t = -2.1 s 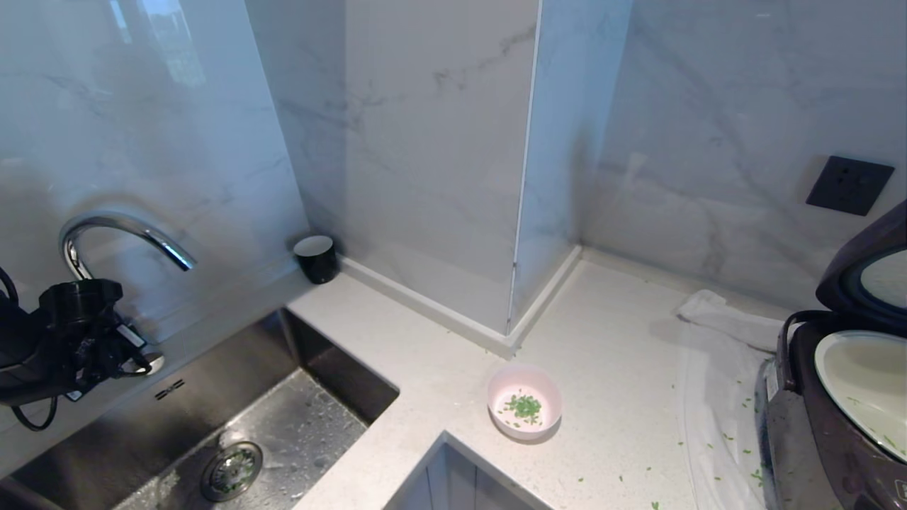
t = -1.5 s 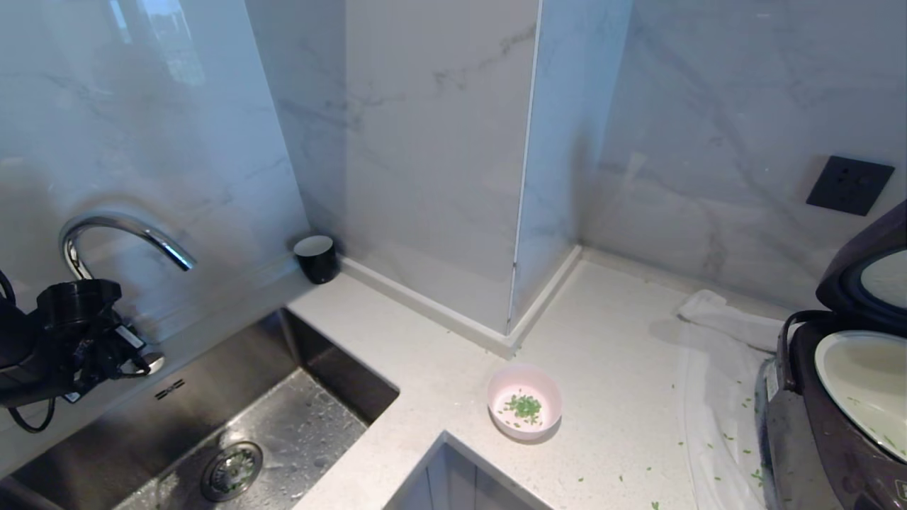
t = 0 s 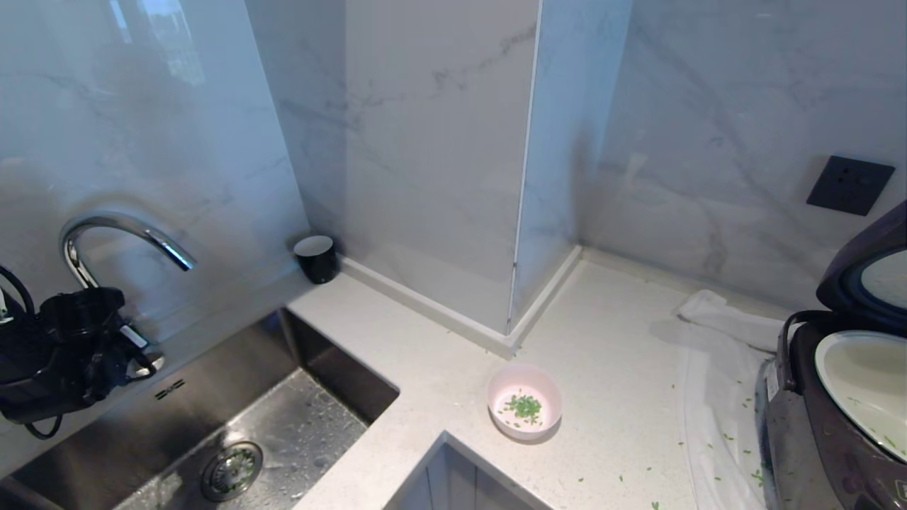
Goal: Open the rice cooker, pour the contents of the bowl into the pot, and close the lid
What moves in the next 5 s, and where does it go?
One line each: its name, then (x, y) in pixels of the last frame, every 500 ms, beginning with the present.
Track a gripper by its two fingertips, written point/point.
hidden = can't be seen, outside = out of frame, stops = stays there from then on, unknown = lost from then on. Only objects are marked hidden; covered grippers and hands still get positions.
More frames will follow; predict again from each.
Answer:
robot's left gripper: (80, 377)/(124, 342) (90, 367)/(111, 350) (95, 359)/(99, 356) (96, 362)/(100, 359) (96, 363)/(100, 360) (96, 362)/(100, 359) (86, 371)/(111, 352) (73, 380)/(123, 342) (74, 380)/(137, 335) (127, 401)/(201, 355) (201, 417)/(277, 397)

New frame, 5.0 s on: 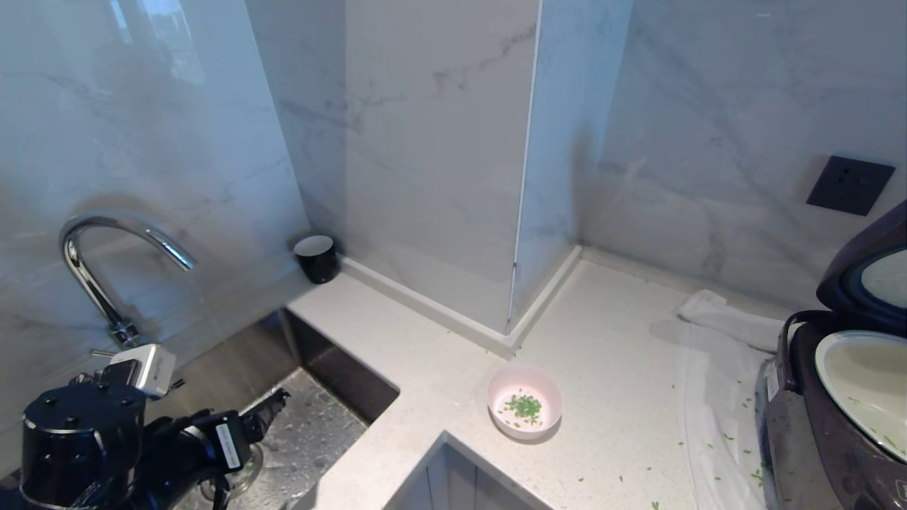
robot's left gripper: (201, 417)/(277, 397) (215, 424)/(219, 425) (108, 439)/(111, 439) (130, 499)/(133, 500) (126, 426)/(129, 426) (42, 397)/(47, 396) outside outside outside outside outside

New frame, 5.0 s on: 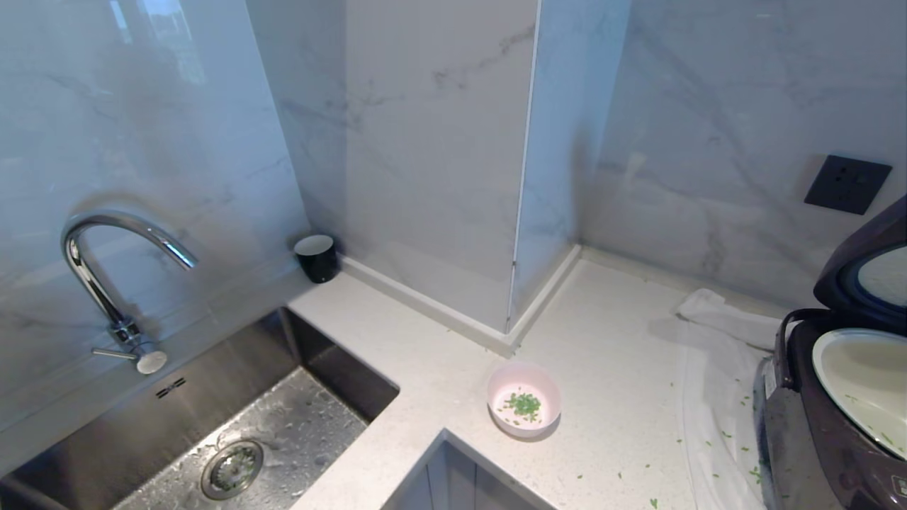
robot's left gripper: outside outside outside (71, 381)/(74, 381) (287, 297)/(289, 298) (412, 301)/(414, 301) (488, 348)/(490, 348) (488, 377)/(518, 380) (474, 390)/(522, 396) (468, 391)/(522, 400) (468, 396)/(525, 407)

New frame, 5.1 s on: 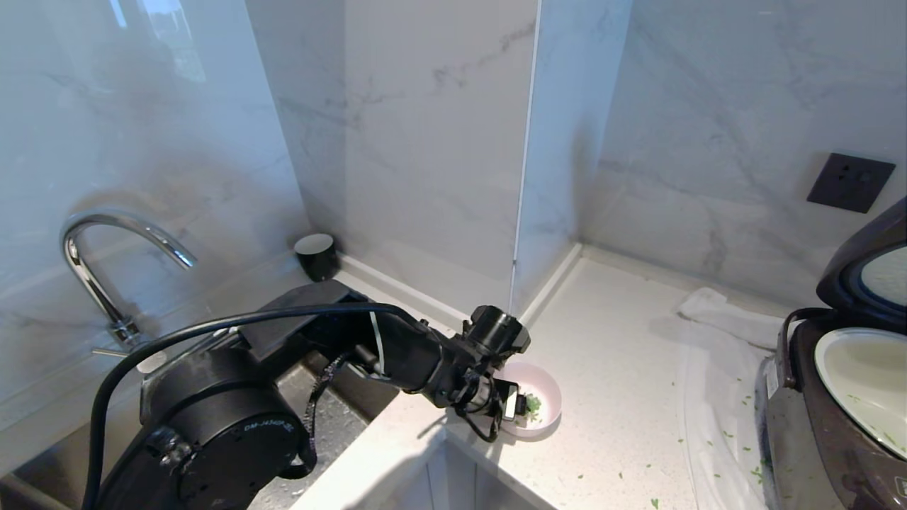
pink bowl with chopped greens: (524, 402) (527, 410) (520, 418) (479, 398) (437, 411) (349, 386) (280, 374) (246, 360) (232, 344) (221, 333) (224, 338)
robot's left gripper: (465, 395)/(522, 407) (487, 402)/(498, 405) (484, 404)/(487, 405) (448, 391)/(451, 391) (403, 409)/(406, 408) (314, 394)/(317, 393) (240, 390)/(243, 388) (205, 378)/(208, 376) (195, 361)/(197, 359) stops

